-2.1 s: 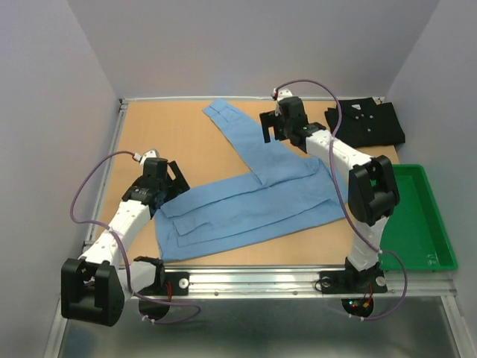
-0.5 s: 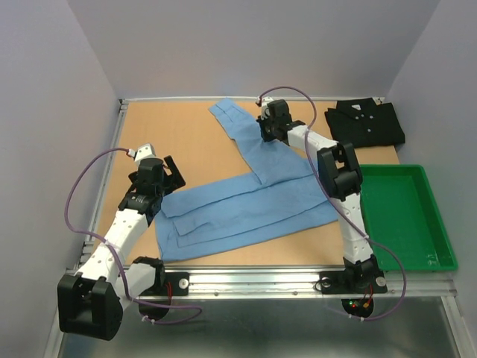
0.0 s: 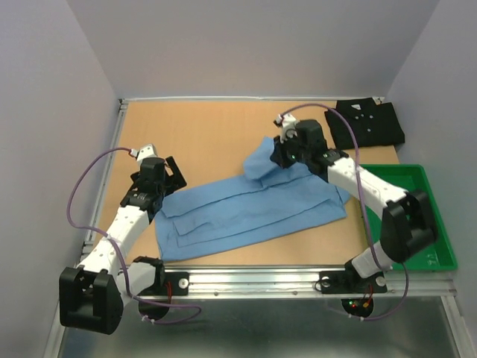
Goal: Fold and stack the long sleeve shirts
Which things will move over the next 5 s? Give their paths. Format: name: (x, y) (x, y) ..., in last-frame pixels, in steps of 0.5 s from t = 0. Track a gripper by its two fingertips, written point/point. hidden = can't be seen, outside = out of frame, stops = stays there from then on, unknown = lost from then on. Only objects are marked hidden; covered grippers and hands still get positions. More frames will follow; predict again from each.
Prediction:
light blue long sleeve shirt: (252, 206) (250, 208) (250, 207) (250, 195) (251, 187) (251, 183) stops
robot's left gripper: (158, 188)/(180, 178) (164, 195)/(185, 184) (170, 205)/(190, 194) (173, 186)/(192, 176) (167, 163)/(186, 153) (156, 159)/(178, 150) (162, 170)/(184, 163) (166, 172)/(189, 166) (173, 172)/(196, 169) (199, 147)/(221, 156) (215, 151)/(229, 172)
robot's right gripper: (271, 159)/(271, 159) (282, 208)/(286, 206) (295, 194)/(311, 194) (304, 184)/(312, 186) (299, 156)/(311, 160) (286, 151)/(297, 155) (281, 152)/(283, 153) (279, 156)/(283, 157) (279, 154)/(279, 154) (257, 158)/(257, 158) (260, 180)/(260, 180)

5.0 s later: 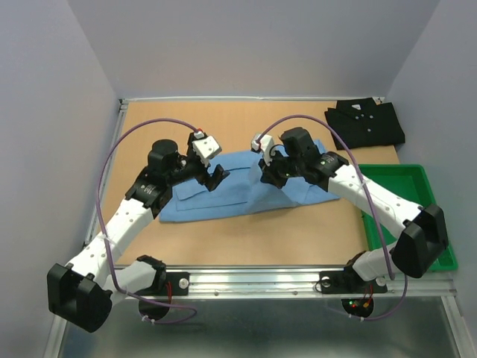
robot's left gripper: (215, 151)/(229, 172) (230, 158)/(237, 182) (242, 155)/(244, 178) (246, 166)/(246, 183) (249, 166)/(249, 183) (243, 163)/(244, 182) (238, 162)/(239, 181) (240, 176)/(240, 176) (236, 161)/(236, 161) (219, 150)/(219, 150) (200, 150)/(200, 150)
robot's right gripper: (260, 180)/(260, 180) (257, 186)/(257, 186) (255, 187)/(255, 187) (260, 188)/(260, 188) (263, 189)/(263, 189) (257, 186)/(257, 186) (255, 182)/(255, 182) (255, 181)/(255, 181) (260, 177)/(268, 162) (283, 145)/(300, 137) (283, 143)/(300, 141)

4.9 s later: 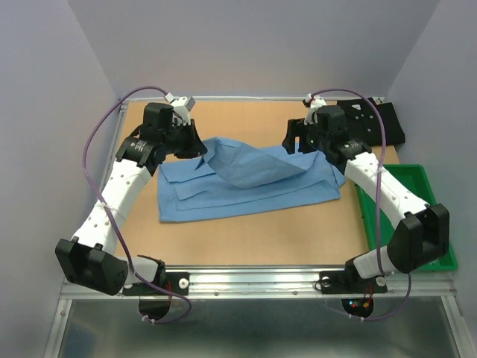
robot's left gripper: (206, 150)/(206, 150) (200, 160)/(200, 160) (209, 147)/(209, 147) (214, 145)/(214, 145) (226, 146)/(226, 146) (226, 149)/(226, 149) (219, 157)/(219, 157) (207, 166)/(207, 166) (192, 166)/(192, 166) (179, 174)/(192, 170) (175, 182)/(191, 175)
robot's right gripper: (283, 143)/(301, 140) (284, 146)/(301, 145) (269, 158)/(275, 157) (268, 177)/(271, 177) (276, 171)/(279, 171) (284, 174)/(288, 174) (298, 154)/(309, 154) (299, 150)/(312, 150) (297, 157)/(309, 157) (295, 162)/(308, 162) (295, 166)/(308, 166)

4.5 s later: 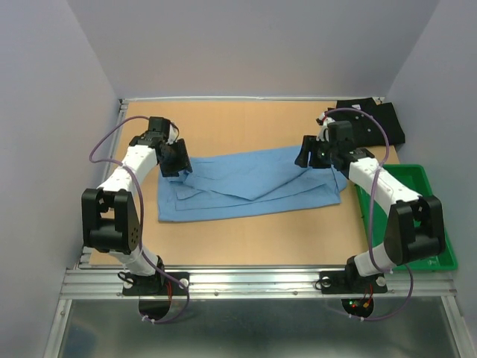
robot's left gripper: (179, 174)/(192, 170) (175, 182)/(191, 175) (176, 181)/(189, 174) (178, 181)/(185, 177) (183, 179)/(183, 179) (179, 182)/(179, 182) (167, 186)/(182, 177) (237, 176)/(240, 176) (257, 196)/(257, 196) (257, 205)/(257, 205) (255, 196)/(255, 196)
robot's right gripper: (295, 162)/(308, 162) (295, 166)/(308, 166) (296, 166)/(308, 167) (296, 168)/(308, 169) (296, 168)/(308, 169) (295, 168)/(308, 169) (287, 169)/(299, 170) (263, 166)/(272, 169) (250, 172)/(257, 176) (252, 178)/(259, 182) (252, 179)/(258, 183)

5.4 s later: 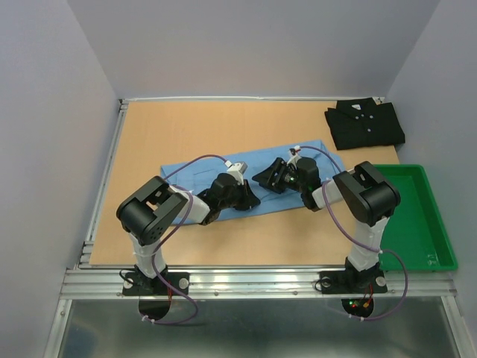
light blue long sleeve shirt: (252, 183) (253, 183) (253, 182) (254, 181) (254, 180) (254, 180) (249, 174) (248, 178) stops
robot's left gripper: (260, 201)/(260, 201) (259, 199)/(259, 199) (258, 199)/(258, 199) (256, 200)/(258, 200) (242, 173)/(261, 174) (189, 157)/(211, 155) (186, 170)/(206, 167) (198, 207)/(214, 197) (203, 200)/(218, 193) (204, 193)/(219, 190) (202, 199)/(217, 195)
robot's right gripper: (252, 178)/(258, 183) (267, 169)/(272, 175) (292, 154)/(295, 162) (299, 149)/(303, 156) (309, 139)/(319, 145) (305, 174)/(311, 177) (298, 175)/(304, 177) (280, 136)/(287, 137) (254, 130)/(260, 129) (237, 150)/(239, 150) (238, 149)/(243, 150)

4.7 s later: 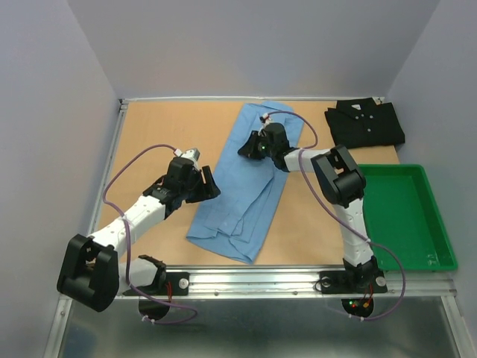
light blue long sleeve shirt: (248, 181) (248, 181) (248, 181) (249, 176) (251, 169) (251, 169) (251, 169) (251, 169) (251, 170) (250, 164) (250, 147)
robot's left gripper: (204, 195)/(219, 192) (197, 201)/(213, 197) (194, 207)/(209, 203) (207, 210)/(214, 208) (208, 210)/(224, 203) (203, 218)/(221, 213) (209, 234)/(222, 230) (214, 235)/(221, 233) (217, 236)/(217, 236) (219, 222)/(219, 222) (218, 168)/(218, 168)
robot's right gripper: (239, 151)/(240, 152) (242, 141)/(250, 141) (261, 146)/(267, 145) (256, 145)/(262, 144) (258, 142)/(272, 137) (280, 162)/(301, 165) (285, 218)/(300, 223) (278, 229)/(290, 232) (283, 236)/(283, 236) (282, 225)/(282, 225) (286, 173)/(286, 173)

